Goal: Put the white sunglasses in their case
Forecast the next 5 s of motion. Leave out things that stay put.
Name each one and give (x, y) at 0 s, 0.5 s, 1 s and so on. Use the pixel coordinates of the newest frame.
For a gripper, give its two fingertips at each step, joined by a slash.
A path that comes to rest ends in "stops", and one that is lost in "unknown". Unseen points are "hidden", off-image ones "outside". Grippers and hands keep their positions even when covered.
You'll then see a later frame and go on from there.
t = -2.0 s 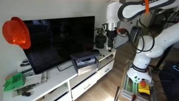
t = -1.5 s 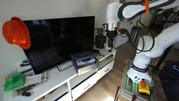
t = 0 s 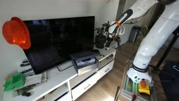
gripper: (108, 47)/(106, 50) (109, 48)/(106, 50) (108, 49)/(107, 52) (105, 52)/(103, 54) (105, 52)/(103, 54) (105, 51)/(103, 54) (105, 53)/(103, 55) (103, 54)/(102, 55) (102, 55)/(102, 55) (102, 55)/(102, 55) (103, 53)/(103, 53)

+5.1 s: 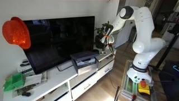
white sunglasses: (103, 53) (101, 51) (99, 50) (97, 51) (96, 51) stops
gripper: (103, 52)/(103, 53) (100, 48)/(100, 49) (99, 49)/(99, 50) (97, 50)/(98, 50) (96, 50)/(96, 51) (95, 52)/(96, 53) stops

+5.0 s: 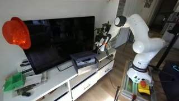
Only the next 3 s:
gripper: (95, 53)/(95, 53) (96, 55)/(96, 55) (96, 55)/(96, 55) (96, 54)/(96, 54) (96, 53)/(96, 53) (97, 50)/(96, 52) (100, 46)/(98, 48)

